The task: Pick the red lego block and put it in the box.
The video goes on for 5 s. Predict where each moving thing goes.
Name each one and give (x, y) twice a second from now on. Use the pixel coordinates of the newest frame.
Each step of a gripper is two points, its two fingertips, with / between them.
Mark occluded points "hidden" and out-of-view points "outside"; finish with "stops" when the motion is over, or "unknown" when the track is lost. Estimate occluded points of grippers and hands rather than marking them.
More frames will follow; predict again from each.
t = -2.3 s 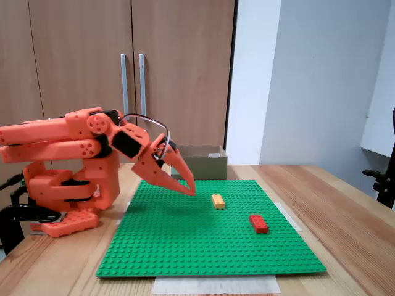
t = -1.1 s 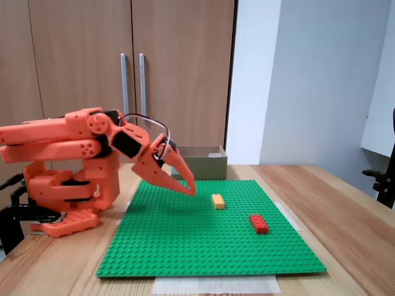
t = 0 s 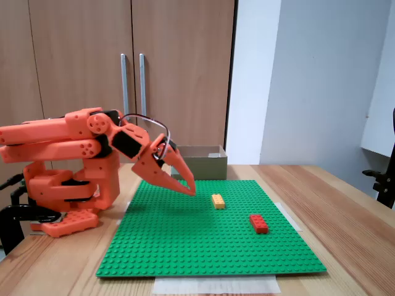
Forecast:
gripper: (191, 202)/(191, 202) (191, 202)/(191, 202) (191, 202)/(191, 202) (191, 202)/(191, 202) (185, 188)/(185, 188) (199, 165)/(200, 164) (200, 173)/(231, 162) (212, 185)/(241, 180) (232, 207)/(257, 204) (247, 219)/(271, 216) (248, 223)/(270, 221)

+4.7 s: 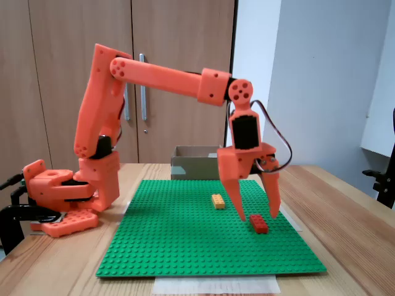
red lego block: (259, 224) (259, 224) (259, 224) (258, 224) (258, 223) (256, 211) (248, 158) (211, 110) (185, 109) (182, 114) (192, 127)
gripper: (247, 219)/(270, 217) (249, 227)/(271, 225) (250, 224)/(269, 221) (249, 225)/(265, 222) (249, 227)/(257, 226) (257, 212)/(265, 211) (246, 166)/(253, 162) (209, 116)/(213, 112) (181, 114)/(184, 110) (176, 121)/(179, 117) (187, 130)/(190, 127)

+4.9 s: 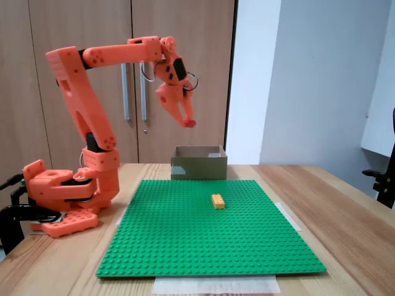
red lego block: (190, 123) (197, 139) (200, 147) (207, 154) (212, 154) (217, 155) (220, 154) (218, 154) (207, 154) (197, 154) (195, 156)
gripper: (185, 127)/(188, 124) (192, 142)/(196, 140) (195, 150)/(199, 148) (202, 157)/(206, 156) (211, 158)/(215, 156) (213, 158)/(216, 156) (215, 157)/(218, 155) (215, 156)/(218, 154) (195, 154)/(198, 153) (192, 157)/(195, 155) (190, 158)/(193, 157)

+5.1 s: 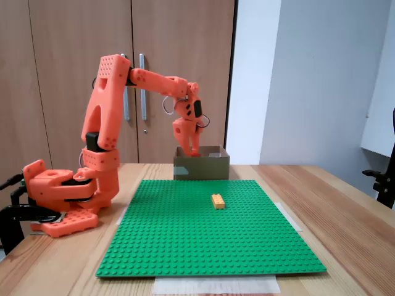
gripper: (190, 159)/(193, 158) (196, 160)/(199, 158) (196, 161)/(206, 154) (207, 124)/(209, 121) (225, 111)/(225, 111) (218, 126)/(218, 126) (208, 152)/(208, 152) (207, 172)/(207, 172) (201, 190)/(201, 190) (190, 202)/(190, 202) (190, 202)/(190, 202)

